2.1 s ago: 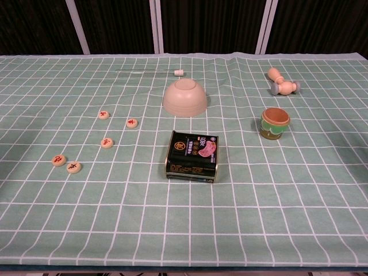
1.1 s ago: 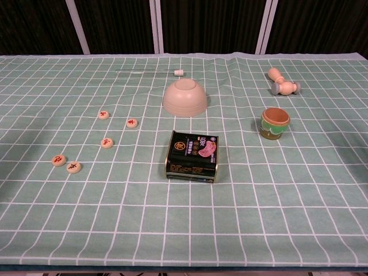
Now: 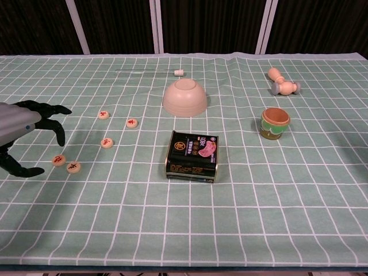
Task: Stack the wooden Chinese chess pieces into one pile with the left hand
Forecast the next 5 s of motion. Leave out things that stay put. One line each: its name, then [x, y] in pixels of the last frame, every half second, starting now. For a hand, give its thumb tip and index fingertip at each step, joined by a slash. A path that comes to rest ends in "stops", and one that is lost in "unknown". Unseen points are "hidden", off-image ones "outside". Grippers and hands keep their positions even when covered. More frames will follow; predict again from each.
wooden chess piece with dark character: [74, 167] [74, 167] [73, 168] [72, 162] [78, 144] [95, 127] [105, 138] stops
left robot hand: [43, 171]/[62, 145] [62, 175]/[76, 156] [69, 176]/[80, 161] [71, 171]/[80, 157] [77, 153]/[85, 140] [94, 135]/[102, 123] [104, 146]/[111, 135] [106, 147]/[113, 136] [104, 146]/[112, 134] [102, 145]/[111, 133] [96, 144]/[105, 131]

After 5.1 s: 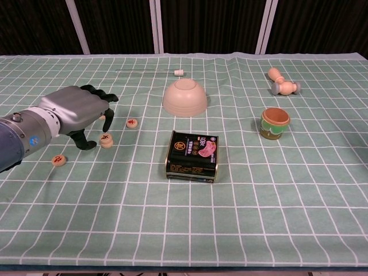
wooden chess piece with red character: [132, 123] [132, 123] [132, 123] [132, 123] [132, 123] [132, 123] [132, 123] [132, 123] [131, 124] [131, 124] [125, 116]
left robot hand: [95, 144]/[105, 131] [97, 145]/[106, 133] [98, 147]/[107, 134] [97, 146]/[106, 134] [105, 132]/[116, 113] [121, 124]/[132, 103] [133, 129]/[141, 112] [133, 130]/[138, 117] [129, 130]/[134, 119] [129, 130]/[133, 119] [122, 123]/[128, 112]

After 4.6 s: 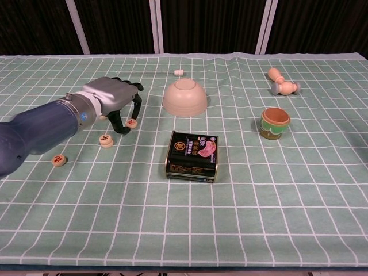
wooden chess piece with red character: [131, 124] [123, 114] [102, 124] [103, 131] [105, 135] stops
left robot hand: [129, 130]/[133, 119] [121, 121]/[127, 110] [99, 130]/[106, 119] [99, 137]/[107, 125] [102, 139]/[109, 127] [85, 120]/[94, 103] [79, 111]/[88, 93] [90, 116]/[97, 101] [97, 119]/[103, 107] [100, 121]/[105, 110] [100, 121]/[104, 111]

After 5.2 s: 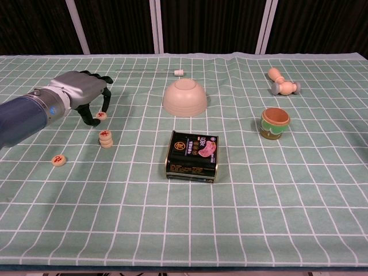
wooden chess piece with red character: [101, 116] [103, 105] [103, 110] [103, 121] [105, 128] [103, 130] stops
left robot hand: [99, 121]/[103, 112] [101, 111]/[106, 100] [100, 116]/[106, 105] [100, 127]/[107, 117] [101, 133]/[109, 122] [99, 135]/[108, 124] [99, 136]/[108, 125] [100, 135]/[109, 123] [72, 126]/[84, 110] [46, 161]/[60, 144] [50, 167]/[64, 151]

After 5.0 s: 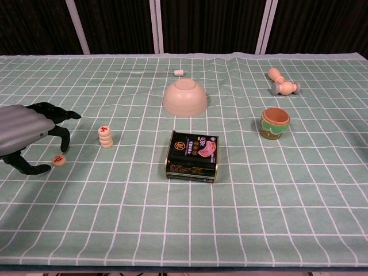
wooden chess piece with red character: [59, 160] [59, 160] [59, 161] [60, 161] [60, 156] [71, 133] [96, 121] [106, 122] [102, 124] [102, 128] [103, 127]
left robot hand: [50, 167]/[64, 151] [52, 167]/[63, 154] [53, 166]/[63, 155] [55, 167]/[64, 155] [54, 162]/[64, 151] [65, 138]/[75, 128] [91, 126]/[100, 115] [101, 127]/[109, 116] [97, 130]/[106, 119] [97, 133]/[106, 122] [98, 132]/[109, 121]

